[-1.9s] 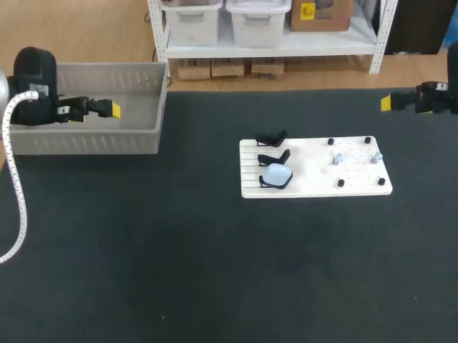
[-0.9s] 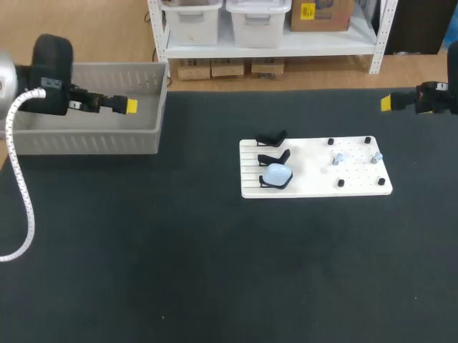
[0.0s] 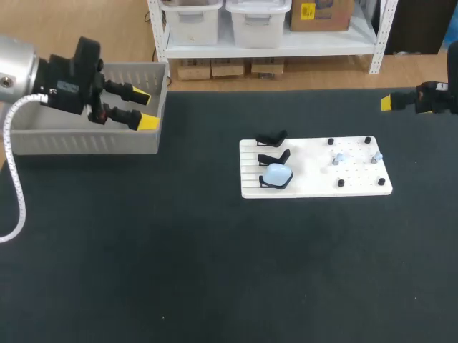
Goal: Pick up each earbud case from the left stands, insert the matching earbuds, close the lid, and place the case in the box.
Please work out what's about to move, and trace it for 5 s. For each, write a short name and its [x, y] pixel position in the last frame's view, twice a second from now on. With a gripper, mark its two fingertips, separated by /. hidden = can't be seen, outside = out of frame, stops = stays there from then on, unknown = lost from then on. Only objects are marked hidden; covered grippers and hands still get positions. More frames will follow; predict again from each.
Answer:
robot's left gripper: [148, 100]/[156, 122] [176, 111]/[177, 142] [202, 118]/[201, 150] [201, 122]/[201, 151] [222, 138]/[220, 170] [244, 145]/[243, 175] [264, 155]/[262, 185] [272, 163]/[271, 188] [271, 166]/[270, 191] [272, 168]/[272, 187] [273, 168]/[273, 184]

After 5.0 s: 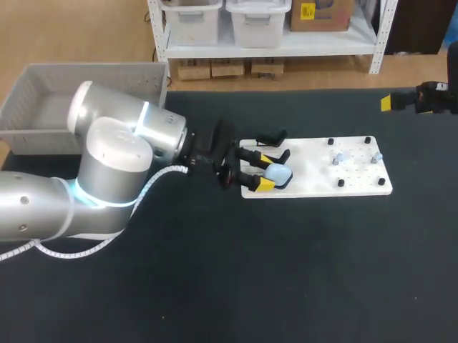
light blue earbud case: [277, 174] [278, 172] [281, 167] [287, 159] stops
robot's left gripper: [273, 168]/[273, 184] [276, 170]/[275, 181] [280, 166]/[280, 175] [287, 160]/[287, 169] [293, 154]/[293, 164] [288, 157]/[288, 167] stops
robot's right gripper: [384, 107]/[416, 109] [384, 107]/[416, 109] [384, 107]/[416, 109] [384, 107]/[416, 109] [384, 107]/[416, 109] [384, 107]/[416, 109] [382, 109]/[414, 110] [367, 137]/[397, 132] [339, 164]/[368, 154] [307, 177]/[336, 166] [287, 174]/[315, 165]

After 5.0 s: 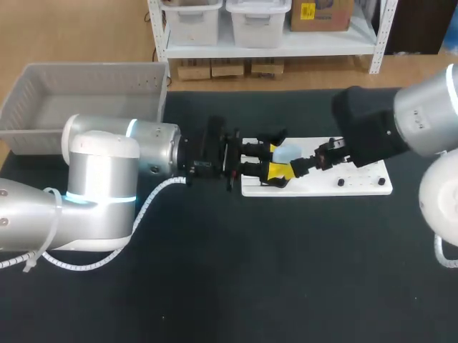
robot's right gripper: [287, 174]/[315, 165] [285, 170]/[315, 162] [288, 166]/[319, 158] [288, 162]/[319, 155] [294, 145]/[325, 137] [334, 143]/[364, 123] [354, 151]/[386, 130] [363, 156]/[398, 134] [371, 159]/[397, 144] [371, 160]/[388, 149] [374, 160]/[387, 151]

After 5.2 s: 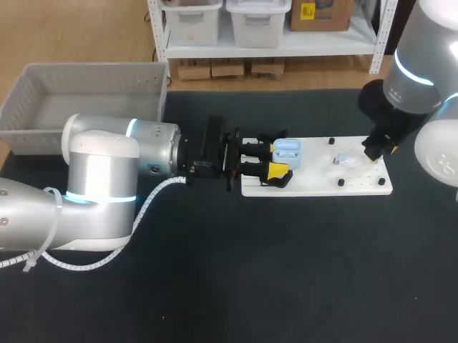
light blue earbud: hidden hidden hidden hidden hidden [362, 144] [335, 143] [332, 143] [321, 148] [313, 151] [312, 151]
robot's right gripper: [373, 160]/[387, 152] [374, 161]/[386, 153] [374, 162]/[385, 155] [376, 160]/[382, 156] [375, 154]/[381, 149] [354, 146]/[362, 143] [330, 146]/[340, 144] [333, 148]/[343, 146] [315, 150]/[325, 151] [308, 154]/[318, 155] [310, 154]/[320, 155]

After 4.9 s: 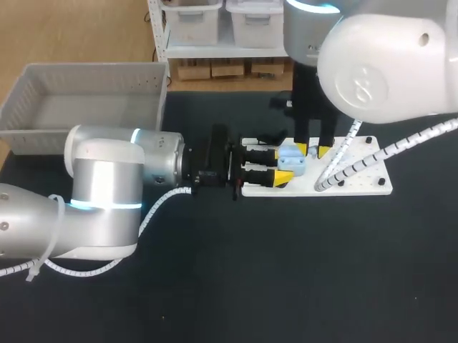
light blue earbud: [313, 152] [311, 150] [305, 151] [300, 153] [295, 154] [295, 154] [294, 154] [294, 156] [296, 160] stops
robot's right gripper: [309, 154]/[319, 155] [307, 152]/[317, 154] [298, 153]/[307, 157] [293, 151]/[301, 154] [296, 155]/[304, 159] [296, 154]/[303, 158] [294, 155]/[301, 159] [296, 157]/[303, 160] [292, 158]/[305, 165] [311, 143]/[337, 153] [336, 141]/[367, 153]

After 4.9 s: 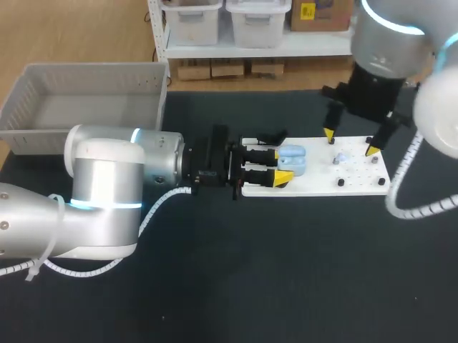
light blue earbud: [340, 157] [340, 157] [340, 157] [340, 157] [340, 157] [340, 157] [340, 158] [343, 154] [352, 138] [341, 136] [307, 141]
robot's right gripper: [334, 140]/[368, 153] [343, 147]/[366, 153] [331, 157]/[354, 162] [335, 159]/[355, 162] [335, 159]/[352, 162] [336, 160]/[348, 162] [337, 161]/[345, 163] [339, 156]/[347, 158] [352, 140]/[361, 142] [335, 141]/[345, 142] [302, 145]/[313, 146]

